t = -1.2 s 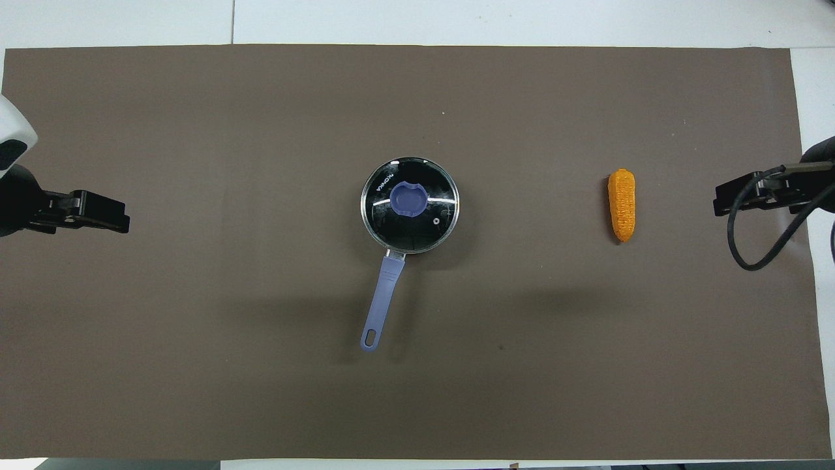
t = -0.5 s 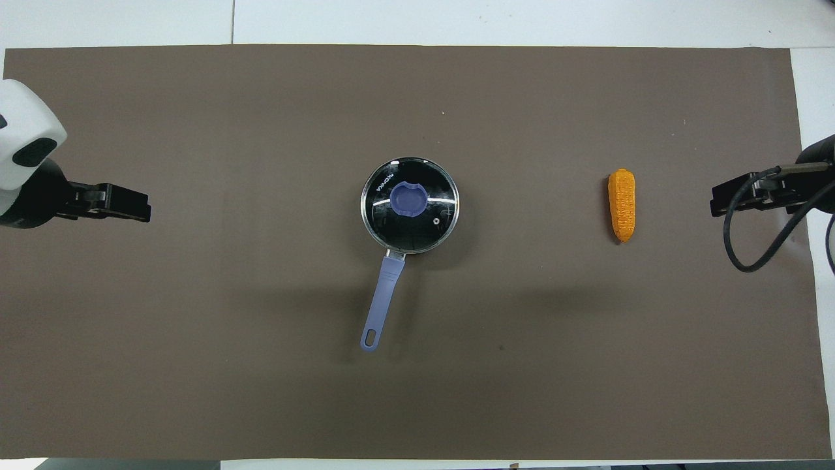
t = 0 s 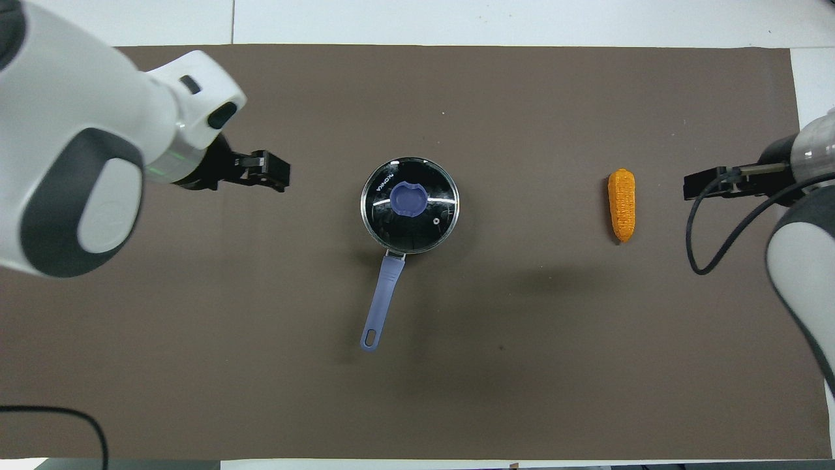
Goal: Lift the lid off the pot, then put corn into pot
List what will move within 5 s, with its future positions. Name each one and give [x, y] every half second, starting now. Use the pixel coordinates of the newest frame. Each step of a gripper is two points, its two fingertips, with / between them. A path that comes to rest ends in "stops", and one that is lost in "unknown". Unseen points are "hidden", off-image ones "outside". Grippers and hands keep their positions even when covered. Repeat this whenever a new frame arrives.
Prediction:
glass lid with blue knob: [410, 205] [410, 205] [410, 205] [410, 205] [410, 205] [410, 205] [409, 205] [407, 205] [403, 204] [394, 200] [304, 163]
orange corn cob: [622, 205] [622, 205] [623, 205] [626, 204] [628, 204] [624, 205] [621, 203] [607, 195] [584, 189] [561, 183] [527, 172]
robot's left gripper: [276, 182]/[214, 181] [392, 170]/[336, 170] [422, 185]/[370, 182] [430, 190]/[378, 186] [429, 191]/[377, 186] [428, 193]/[377, 188] [427, 194]/[381, 189] [425, 195]/[388, 191] [425, 195]/[389, 191] [413, 189]/[375, 186] [321, 148]/[281, 152]
robot's right gripper: [755, 188]/[689, 192] [655, 187]/[603, 191] [626, 201]/[581, 203] [637, 199]/[592, 200] [642, 202]/[596, 201] [645, 206]/[606, 206] [631, 209]/[613, 210] [617, 198]/[598, 201] [584, 187]/[564, 189] [574, 188]/[554, 190] [532, 179]/[510, 179]

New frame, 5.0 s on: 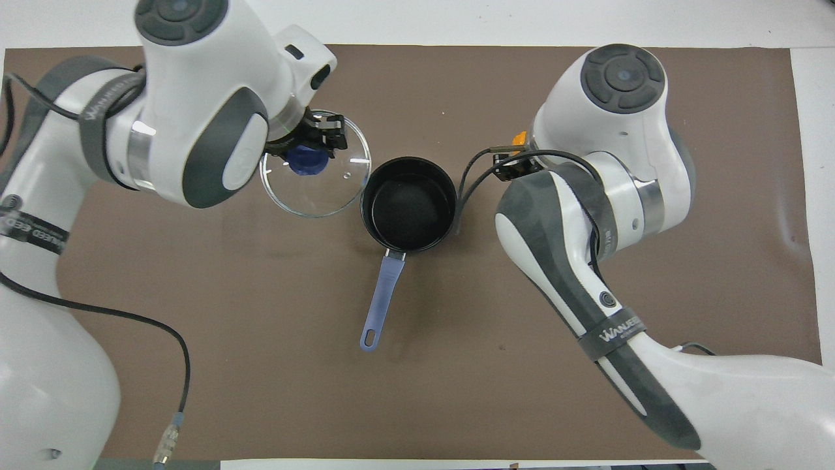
glass lid with blue knob: [314, 163] [176, 166] [137, 201] [153, 228] [157, 235] stops
orange corn cob: [527, 172] hidden [403, 206] hidden [420, 210] stops
robot's left gripper: [331, 150]/[291, 153] [184, 149]/[146, 155] [142, 192]/[108, 195] [157, 218]/[124, 221] [161, 225]/[128, 229] [160, 218]/[113, 224] [116, 184]/[60, 189] [103, 214]/[38, 216] [125, 229]/[59, 229] [111, 225]/[43, 227] [115, 227]/[48, 228]
robot's right gripper: [539, 180]/[517, 180] [414, 201]/[393, 199] [410, 195]/[391, 193] [421, 209]/[399, 205] [451, 192]/[401, 183] [601, 153]/[540, 148] [766, 161]/[693, 159] [771, 193]/[700, 192] [784, 200]/[712, 202] [785, 209]/[714, 212] [787, 202]/[715, 204]

